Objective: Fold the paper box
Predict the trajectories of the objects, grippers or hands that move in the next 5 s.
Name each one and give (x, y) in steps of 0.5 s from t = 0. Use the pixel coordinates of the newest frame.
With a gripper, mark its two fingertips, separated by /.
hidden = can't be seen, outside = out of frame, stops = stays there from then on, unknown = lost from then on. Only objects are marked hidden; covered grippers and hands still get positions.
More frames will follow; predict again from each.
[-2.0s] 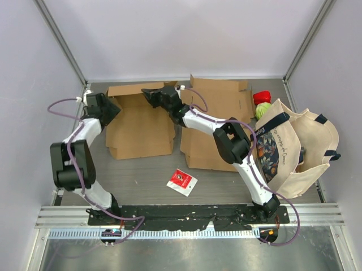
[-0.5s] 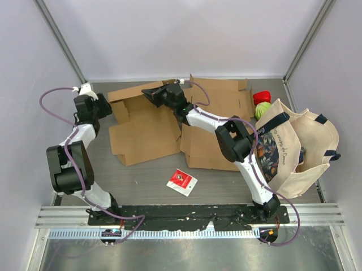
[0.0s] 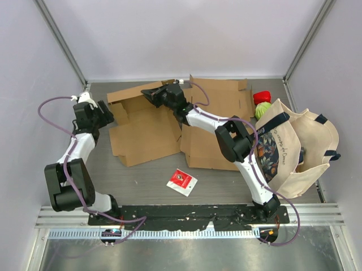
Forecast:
brown cardboard box: (144, 123) (144, 123) (144, 123) (144, 123) (143, 123) (143, 123) (142, 122) (138, 122) (134, 125) stops
robot's left gripper: (100, 119)/(113, 114) (107, 119)/(119, 114) (112, 112)/(112, 112) (111, 113)/(111, 113) (109, 115)/(112, 112) (107, 117)/(117, 112) (113, 111)/(114, 111) (104, 113)/(104, 113) (101, 117)/(102, 117) stops
robot's right gripper: (141, 93)/(141, 94) (141, 94)/(141, 94) (139, 93)/(139, 93) (139, 93)/(139, 94) (140, 94)/(140, 94) (141, 96)/(141, 99) (155, 100)/(162, 108) (169, 99)/(182, 98) (163, 102)/(169, 100) (160, 111)/(160, 111) (169, 105)/(169, 105)

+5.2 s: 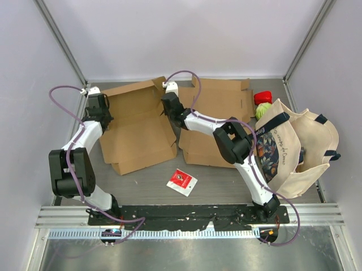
robot's right gripper: (168, 106)/(168, 106) (159, 106)/(159, 106) (156, 111)/(156, 111) (163, 100)/(168, 99) (162, 84)/(162, 84) (158, 95)/(158, 95) (170, 104)/(170, 104) (173, 125)/(173, 125) (173, 124)/(175, 123) (159, 94)/(169, 92) (164, 97)/(168, 96)

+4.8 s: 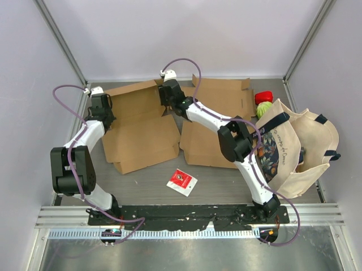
brown cardboard box: (140, 126) (139, 124) (140, 125) (137, 125) (133, 124) (132, 123) (133, 122) (128, 123) (123, 116) (120, 110) (121, 110)
robot's left gripper: (107, 117)/(107, 117) (107, 117)/(107, 117) (106, 118)/(108, 117) (102, 121)/(110, 116) (156, 123)/(157, 123) (165, 124)/(165, 124) (164, 126)/(164, 126) (160, 131)/(166, 128) (157, 114)/(164, 112) (149, 119)/(153, 117) (127, 128)/(127, 128)
robot's right gripper: (162, 97)/(169, 95) (162, 97)/(163, 97) (160, 101)/(160, 101) (162, 102)/(163, 102) (163, 101)/(163, 101) (164, 103)/(164, 103) (163, 105)/(164, 105) (164, 107)/(164, 107) (165, 108)/(165, 108) (163, 108)/(163, 108) (161, 107)/(161, 106)

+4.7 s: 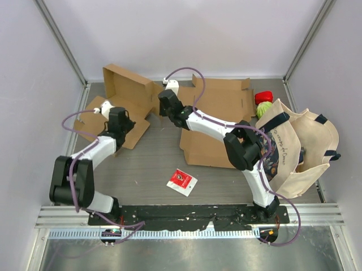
brown cardboard box: (118, 110) (124, 111) (129, 113) (133, 113) (133, 113) (134, 113) (133, 114) (132, 116) (139, 121) (146, 124) (144, 128)
robot's left gripper: (130, 121)/(131, 121) (133, 128)/(133, 128) (146, 128)/(146, 127) (148, 128)/(148, 128) (148, 128)/(148, 128) (149, 128)/(149, 128) (149, 128)/(149, 128) (149, 129)/(149, 129) (140, 134)/(141, 133) (107, 128)/(117, 118) (107, 112)/(117, 107)
robot's right gripper: (162, 107)/(162, 107) (159, 107)/(160, 107) (156, 108)/(158, 108) (143, 113)/(153, 109) (161, 104)/(171, 98) (168, 117)/(176, 109) (156, 102)/(162, 98) (154, 97)/(161, 95) (159, 94)/(160, 94) (165, 93)/(166, 93) (161, 97)/(162, 97)

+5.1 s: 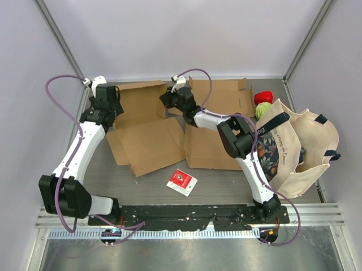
brown cardboard box: (144, 129) (145, 129) (145, 126) (146, 125) (146, 126) (146, 128) (145, 130) (143, 133) (142, 135) (137, 134) (133, 126)
robot's left gripper: (106, 112)/(117, 107) (114, 110)/(114, 109) (114, 107)/(114, 107) (115, 109)/(116, 109) (117, 112)/(118, 112) (113, 112)/(113, 112) (112, 112)/(112, 112) (110, 115)/(110, 115) (109, 117)/(109, 117) (99, 125)/(101, 124) (103, 138)/(117, 130)
robot's right gripper: (161, 98)/(161, 97) (160, 99)/(160, 99) (156, 93)/(158, 93) (154, 93)/(155, 93) (163, 108)/(176, 106) (173, 109)/(183, 111) (172, 151)/(183, 158) (168, 156)/(175, 167) (163, 165)/(168, 175) (154, 161)/(154, 161) (148, 129)/(148, 129)

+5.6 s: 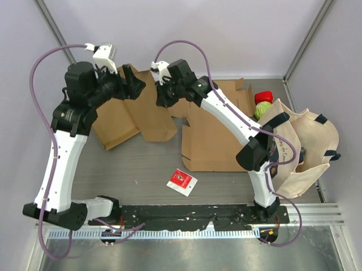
brown cardboard box: (132, 109) (140, 110) (141, 111) (138, 113) (134, 114) (132, 114) (133, 115) stops
red and white packet: (182, 182) (182, 182) (182, 182) (182, 182) (182, 182) (182, 182) (182, 182) (181, 182) hidden hidden (149, 136)
robot's left gripper: (129, 80)/(145, 83) (131, 79)/(143, 87) (139, 68)/(145, 75) (147, 73)/(147, 74) (118, 70)/(118, 70) (95, 93)/(95, 93) (94, 102)/(94, 102) (94, 105)/(94, 105) stops
robot's right gripper: (158, 104)/(158, 104) (163, 103)/(163, 103) (161, 104)/(161, 104) (160, 105)/(160, 105) (170, 96)/(184, 90) (176, 121)/(190, 114) (174, 188)/(183, 174) (173, 190)/(181, 178) (177, 178)/(177, 178) (138, 138)/(151, 129) (172, 96)/(182, 89)

